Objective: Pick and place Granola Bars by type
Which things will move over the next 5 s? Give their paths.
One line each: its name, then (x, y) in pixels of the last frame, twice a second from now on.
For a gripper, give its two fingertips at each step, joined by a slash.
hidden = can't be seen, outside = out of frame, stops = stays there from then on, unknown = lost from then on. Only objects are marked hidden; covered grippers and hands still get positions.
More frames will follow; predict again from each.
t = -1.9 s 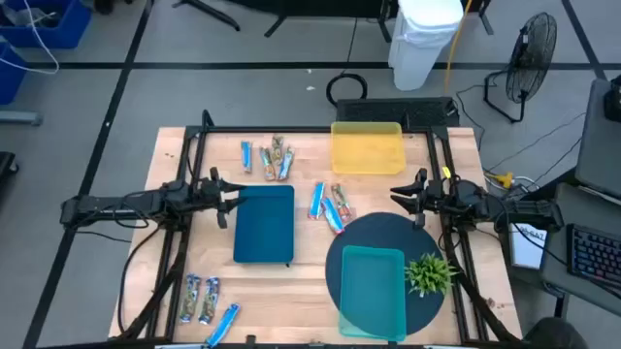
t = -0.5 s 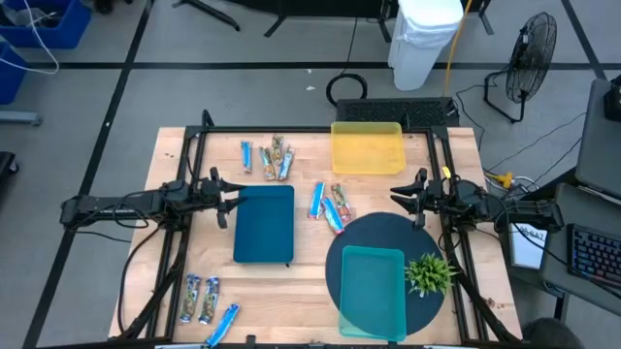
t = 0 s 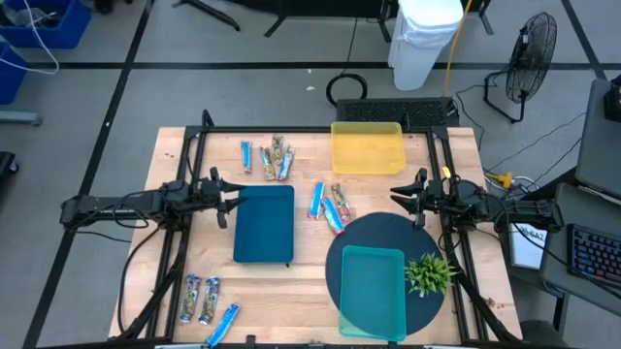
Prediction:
robot's right gripper: (391, 196)/(391, 191) (391, 196)/(391, 191) (391, 196)/(391, 191) (391, 196)/(391, 191) (391, 196)/(391, 191) (391, 196)/(391, 191) (391, 195)/(392, 190) (393, 193)/(393, 188) (384, 188)/(385, 183) (344, 191)/(346, 186) (344, 204)/(349, 197)

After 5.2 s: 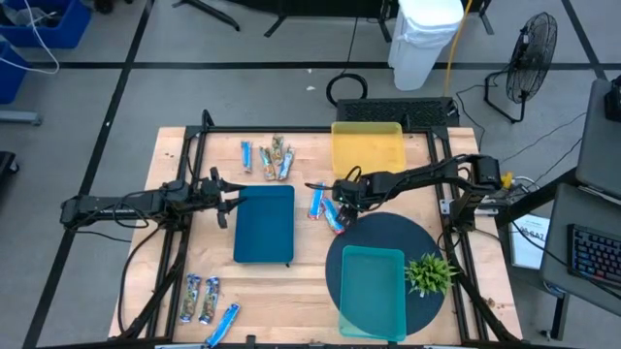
red-trimmed granola bar: hidden hidden (340, 203) hidden hidden hidden (356, 209) (355, 206) (356, 207) (353, 224) (370, 259)
blue-wrapped granola bar: (316, 200) (316, 200) (319, 200) (333, 202) (342, 201) (350, 201) (356, 200) (354, 198) stops
blue-wrapped granola bar: (332, 216) (332, 216) (336, 217) (344, 219) (349, 218) (353, 218) (357, 216) (358, 208) (354, 213) stops
translucent green tray: (373, 293) (373, 293) (373, 293) (373, 292) (372, 289) (372, 285) (371, 281) (369, 274) (369, 280) stops
dark round placemat: (385, 274) (385, 274) (385, 274) (385, 274) (385, 271) (385, 268) (385, 264) stops
small green potted plant: (429, 274) (429, 274) (429, 274) (429, 274) (428, 270) (428, 267) (428, 262) (428, 255) (428, 261) stops
robot's right gripper: (343, 211)/(349, 202) (313, 206)/(316, 198) (309, 197)/(309, 197) (340, 202)/(340, 202) (360, 195)/(361, 193) (378, 226)/(383, 213) (383, 208)/(388, 197) (385, 207)/(385, 207) (373, 212)/(373, 212) (361, 229)/(361, 229) (380, 277)/(380, 277)

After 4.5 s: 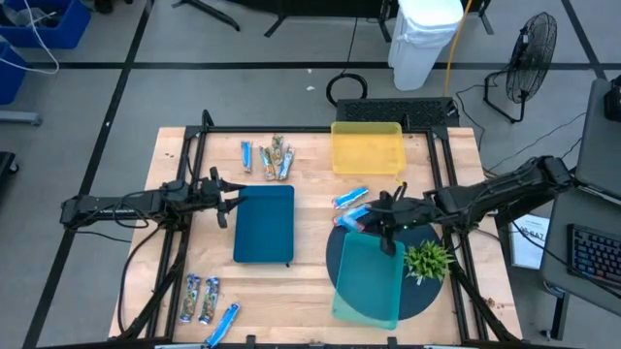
red-trimmed granola bar: (353, 224) (370, 259) (387, 295) (376, 289) (366, 288) (356, 290) stops
small green potted plant: (428, 261) (432, 261) (437, 261) stops
robot's right gripper: (361, 229)/(361, 229) (380, 277)/(380, 277) (393, 295)/(393, 295) (380, 286)/(380, 286) (367, 287)/(365, 277) (352, 257)/(352, 248) (336, 247)/(336, 247) (354, 199)/(354, 199) (355, 195)/(355, 182) (357, 196)/(358, 183) (358, 192)/(358, 186)

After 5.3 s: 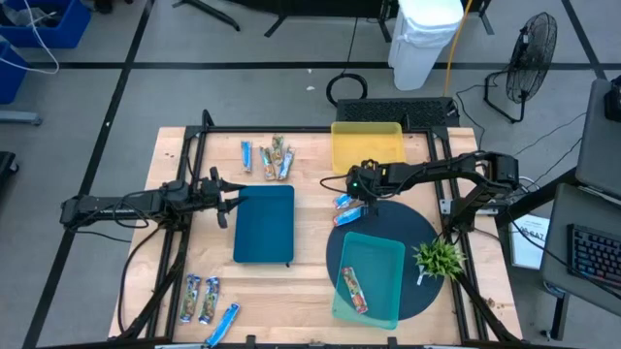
blue-wrapped granola bar: (350, 197) (344, 196) (346, 219) (352, 246) (357, 273) (352, 272) (359, 277) (361, 271) (363, 265) stops
robot's right gripper: (358, 190)/(358, 189) (353, 189)/(353, 188) (356, 210)/(356, 210) (368, 256)/(368, 255) (369, 262)/(369, 261) (368, 259)/(368, 259) (372, 269)/(372, 269) (372, 269)/(372, 269) (383, 262)/(383, 262) stops

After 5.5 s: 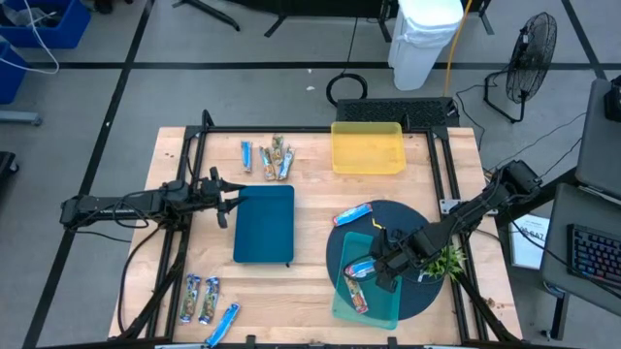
red-trimmed granola bar: (354, 290) (354, 290) (354, 290) (354, 290) (354, 290) (354, 290) (355, 289) (356, 288) (359, 277) (361, 259) (361, 257)
blue-wrapped granola bar: (364, 268) (362, 271) (362, 272) (362, 272) (362, 271) (362, 271) (362, 270) (363, 268) (364, 259) (367, 244) (367, 240)
robot's right gripper: (380, 266)/(381, 266) (377, 269)/(377, 267) (372, 272)/(372, 270) (371, 269)/(372, 266) (364, 266)/(365, 257) (351, 236)/(350, 225) (357, 213)/(357, 203) (359, 217)/(360, 207) (360, 212)/(360, 210) (358, 212)/(358, 212) (350, 215)/(350, 215)

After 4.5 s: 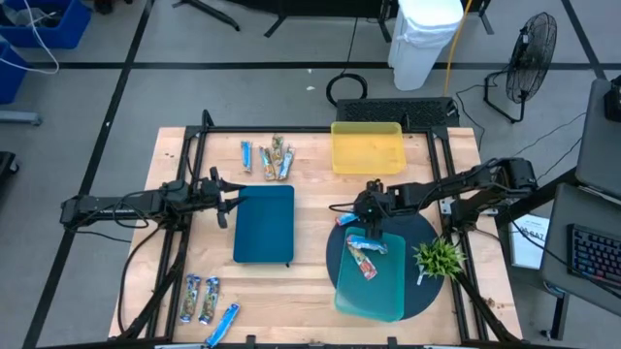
blue-wrapped granola bar: (354, 214) (345, 219) (340, 212) (352, 209) (370, 202) (391, 197) (394, 223) (376, 264) (356, 287) (364, 284) (370, 286)
robot's right gripper: (358, 212)/(358, 212) (350, 215)/(350, 215) (346, 207)/(346, 207) (359, 204)/(359, 204) (380, 195)/(380, 195) (402, 182)/(402, 182) (410, 224)/(410, 224) (374, 259)/(374, 259) (366, 287)/(366, 287) (375, 285)/(375, 285) (380, 288)/(380, 288)

